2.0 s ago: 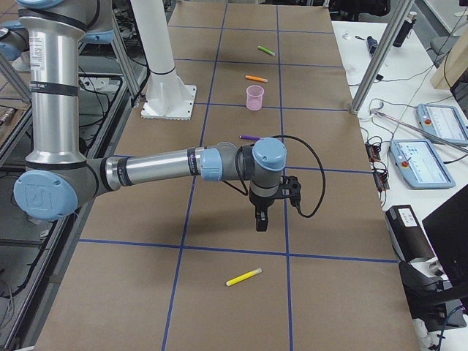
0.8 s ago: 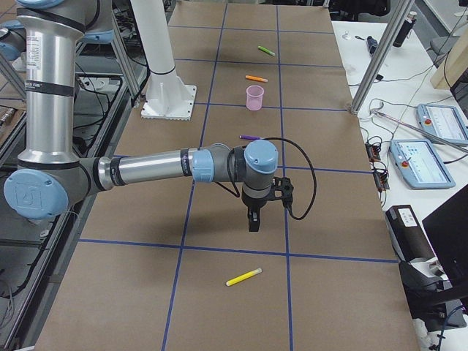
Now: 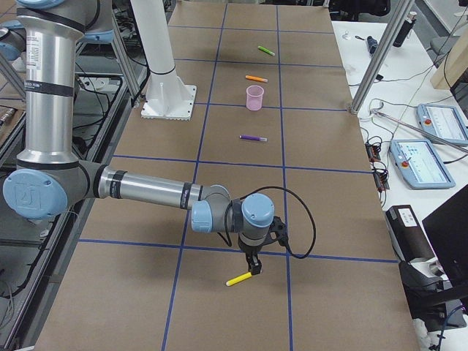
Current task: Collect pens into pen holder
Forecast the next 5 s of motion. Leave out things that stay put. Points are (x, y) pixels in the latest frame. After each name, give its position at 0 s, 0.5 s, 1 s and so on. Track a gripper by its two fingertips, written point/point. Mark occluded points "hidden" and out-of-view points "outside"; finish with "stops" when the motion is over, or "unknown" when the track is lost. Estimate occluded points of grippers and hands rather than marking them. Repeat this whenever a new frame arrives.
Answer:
yellow pen: (244, 277) (244, 277) (244, 277) (244, 277) (244, 277) (244, 277) (244, 277) (244, 276) (247, 266) (261, 213) (275, 160)
robot's right gripper: (243, 244)/(251, 269) (245, 255)/(253, 278) (244, 257)/(253, 278) (246, 261)/(255, 282) (247, 264)/(254, 283) (246, 266)/(253, 283) (245, 265)/(252, 282) (246, 268)/(250, 280) (251, 266)/(252, 270) (272, 222)/(273, 226) (283, 162)/(283, 165)

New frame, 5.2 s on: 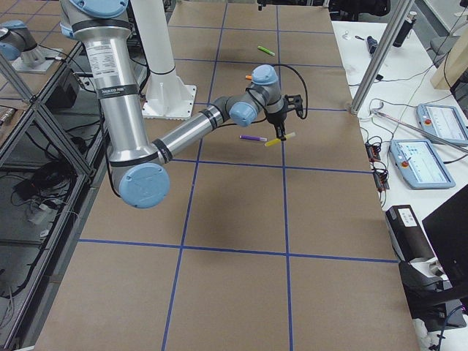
yellow pen: (280, 140) (274, 93) (266, 82) (260, 79) (256, 89) hidden hidden hidden hidden hidden hidden
robot's left gripper: (265, 6)/(261, 10) (268, 17)/(263, 21) (270, 22)/(264, 27) (271, 22)/(265, 27) (271, 26)/(265, 31) (269, 36)/(262, 41) (267, 46)/(259, 51) (271, 47)/(263, 52) (275, 48)/(267, 53) stops
robot's right gripper: (284, 139)/(284, 142) (277, 90)/(277, 93) (268, 73)/(268, 76) (264, 75)/(264, 78) (263, 77)/(263, 81) (260, 74)/(260, 82) (263, 92)/(263, 99) (268, 109)/(268, 117) (268, 124)/(269, 133) (270, 130)/(271, 145) (272, 132)/(272, 151)

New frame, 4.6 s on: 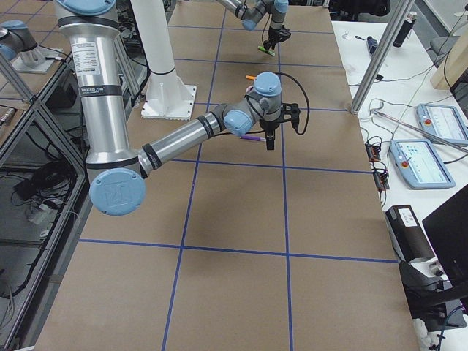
green pen: (266, 50) (266, 50) (266, 50) (268, 48) (273, 44) (271, 49) (264, 64) (257, 80) (257, 89) (256, 95) hidden
robot's left gripper: (273, 49)/(267, 53) (272, 50)/(267, 54) (272, 51)/(267, 54) (270, 52)/(269, 53) (277, 46)/(276, 47) (277, 45)/(275, 46) (266, 62)/(264, 64) (263, 77)/(261, 79) (266, 76)/(259, 83) (270, 65)/(260, 74) (273, 53)/(265, 61)
robot's right gripper: (271, 130)/(271, 149) (272, 132)/(272, 151) (272, 133)/(272, 152) (272, 132)/(272, 152) (278, 134)/(277, 155) (281, 137)/(280, 157) (283, 137)/(282, 157) (283, 138)/(282, 158) (281, 139)/(280, 158) (272, 132)/(272, 150) (259, 124)/(256, 138)

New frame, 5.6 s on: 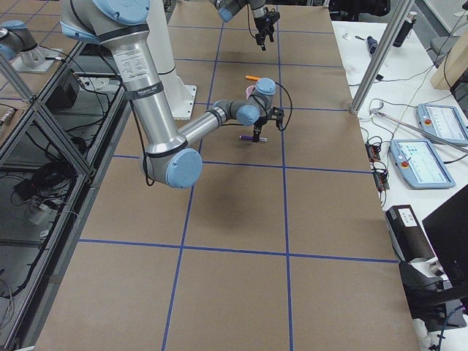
purple pen: (253, 138) (253, 138) (253, 138) (254, 137) (256, 130) (260, 109) (263, 90) (260, 85) (258, 87) (255, 97) hidden
robot's right gripper: (257, 130)/(255, 142) (261, 132)/(259, 141) (260, 134)/(259, 143) (259, 138)/(258, 142) (262, 130)/(262, 132) (270, 104)/(270, 106) (267, 87)/(267, 90) (262, 80)/(262, 82) (263, 81)/(263, 84) (262, 79)/(263, 85) (260, 77)/(262, 90)

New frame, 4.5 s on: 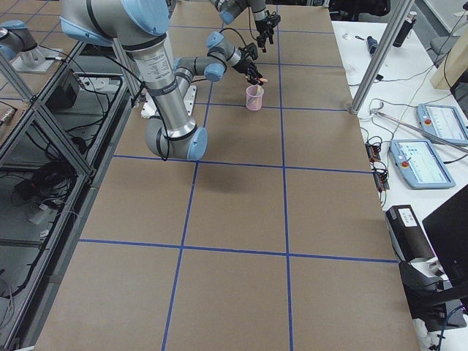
robot's left gripper: (273, 44)/(266, 52) (274, 47)/(267, 56) (275, 56)/(269, 64) (270, 67)/(264, 75) (263, 70)/(258, 78) (263, 73)/(258, 81) (262, 75)/(258, 82) (261, 78)/(258, 82) (261, 78)/(260, 80) (270, 69)/(269, 70) (264, 76)/(263, 78)
robot's right gripper: (262, 79)/(263, 85) (260, 77)/(262, 90) (270, 99)/(271, 113) (274, 128)/(275, 143) (275, 146)/(276, 162) (276, 153)/(278, 171) stops

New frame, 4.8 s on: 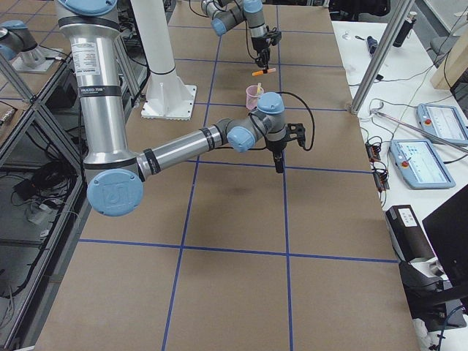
orange pen: (264, 72) (262, 77) (260, 82) (256, 92) stops
robot's left gripper: (268, 72)/(266, 74) (263, 79)/(261, 81) (264, 82)/(263, 83) (266, 80)/(262, 85) (272, 72)/(265, 81) (283, 50)/(278, 57) (283, 17)/(278, 25) (280, 1)/(278, 7) outside outside outside
robot's right gripper: (278, 154)/(281, 172) (278, 155)/(280, 173) (278, 156)/(280, 174) (278, 156)/(280, 173) (278, 156)/(280, 174) (284, 165)/(287, 184) (291, 185)/(294, 208) (286, 214)/(289, 238) (289, 210)/(292, 234) (275, 211)/(277, 236) (268, 214)/(271, 239)

